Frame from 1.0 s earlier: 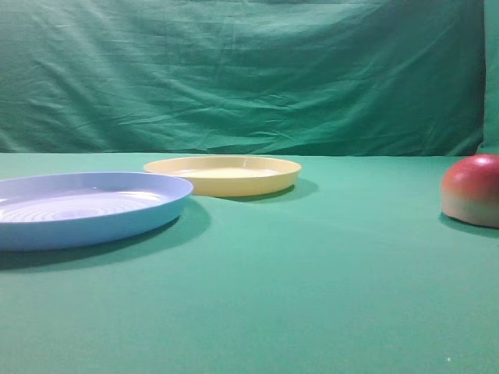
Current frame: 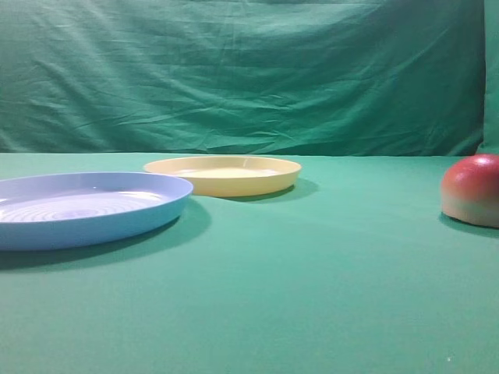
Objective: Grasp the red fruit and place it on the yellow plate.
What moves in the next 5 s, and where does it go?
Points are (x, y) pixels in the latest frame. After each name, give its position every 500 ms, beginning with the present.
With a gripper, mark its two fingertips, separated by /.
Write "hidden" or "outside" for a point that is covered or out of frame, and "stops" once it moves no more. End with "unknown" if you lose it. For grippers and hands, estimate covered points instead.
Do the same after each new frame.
red fruit with pale base: (480, 192) (480, 192) (480, 192) (480, 192) (480, 192) (480, 192) (480, 192) (478, 192) (390, 88) (236, 112) (214, 158)
black robot gripper: outside outside outside outside outside outside (443, 163)/(497, 159) (444, 204)/(497, 194) (362, 99)/(421, 79) (214, 117)/(259, 103) (190, 142)/(257, 138)

